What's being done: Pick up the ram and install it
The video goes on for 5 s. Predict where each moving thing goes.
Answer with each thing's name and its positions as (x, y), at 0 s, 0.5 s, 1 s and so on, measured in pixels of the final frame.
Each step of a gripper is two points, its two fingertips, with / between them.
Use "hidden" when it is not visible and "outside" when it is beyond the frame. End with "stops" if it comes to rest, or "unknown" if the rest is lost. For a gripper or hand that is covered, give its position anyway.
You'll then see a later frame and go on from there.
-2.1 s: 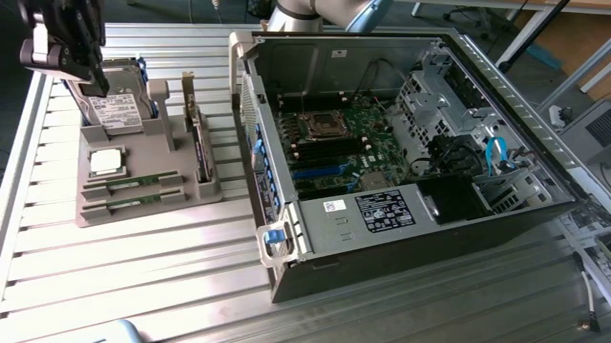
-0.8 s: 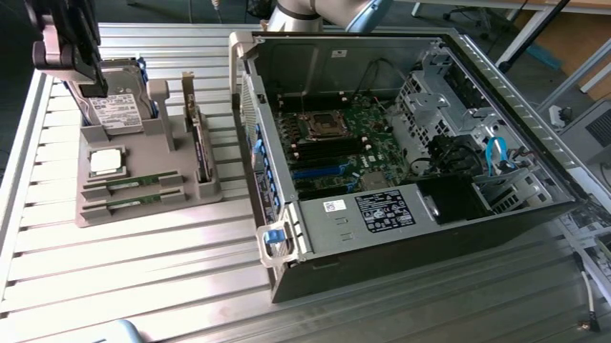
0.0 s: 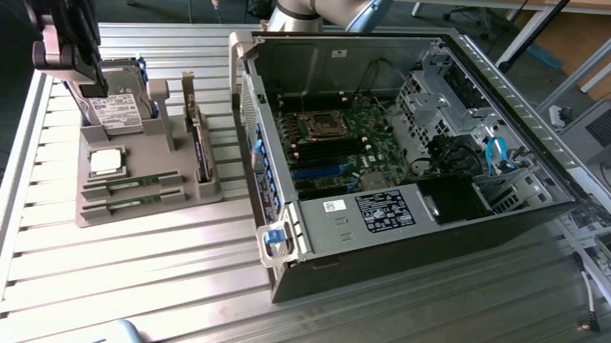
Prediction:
gripper: (84, 112)/(84, 112) (84, 112)/(84, 112) (85, 112)/(85, 112) (86, 112)/(86, 112) (86, 112)/(86, 112) (86, 112)/(86, 112) (86, 112)/(86, 112) (86, 113)/(86, 113) (88, 117)/(88, 117) (90, 120)/(90, 120) (91, 123)/(91, 124)

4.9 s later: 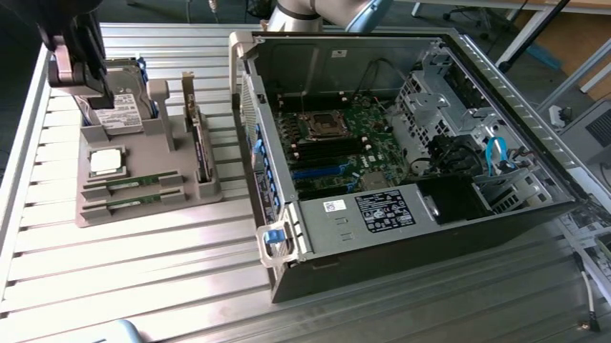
gripper: (91, 123)/(91, 123) (93, 126)/(92, 126) (94, 130)/(94, 130) (95, 133)/(95, 133) (96, 136)/(96, 136) (97, 139)/(97, 139) (98, 142)/(98, 142) (99, 145)/(99, 145) (100, 148)/(100, 148) (102, 151)/(101, 151) (103, 154)/(102, 154)

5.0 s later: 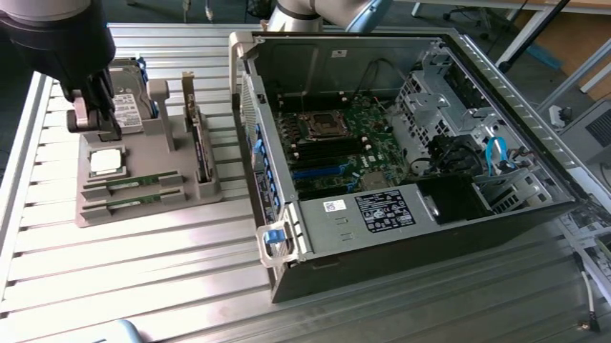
gripper: (103, 154)/(102, 154) (105, 160)/(105, 161) (106, 163)/(106, 163) (107, 165)/(107, 165) (108, 167)/(108, 168) (109, 170)/(109, 170) (110, 172)/(110, 172) (111, 174)/(111, 174) (112, 176)/(112, 176) stops

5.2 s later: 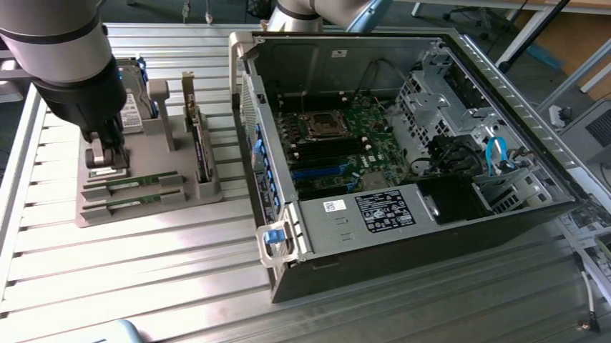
gripper: (114, 181)/(114, 181) (115, 183)/(115, 183) (116, 185)/(116, 185) (117, 187)/(117, 187) (117, 187)/(117, 187) (116, 188)/(116, 189) (113, 193)/(113, 194) (111, 198)/(111, 199) (108, 203)/(108, 203) stops

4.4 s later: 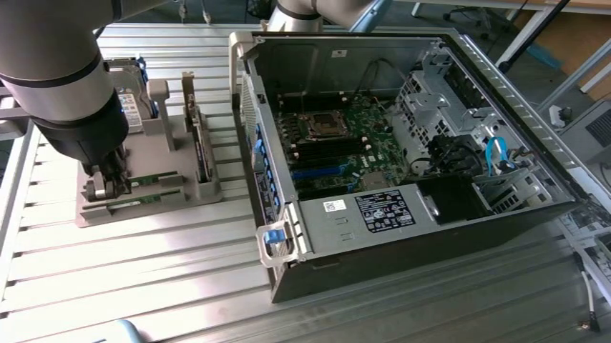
gripper: (108, 204)/(108, 204) (108, 205)/(108, 205) (110, 208)/(110, 209) (110, 209)/(110, 209) (110, 209)/(110, 209) (112, 206)/(109, 213) (116, 206)/(113, 213) (124, 206)/(121, 213) (128, 206)/(124, 213) stops

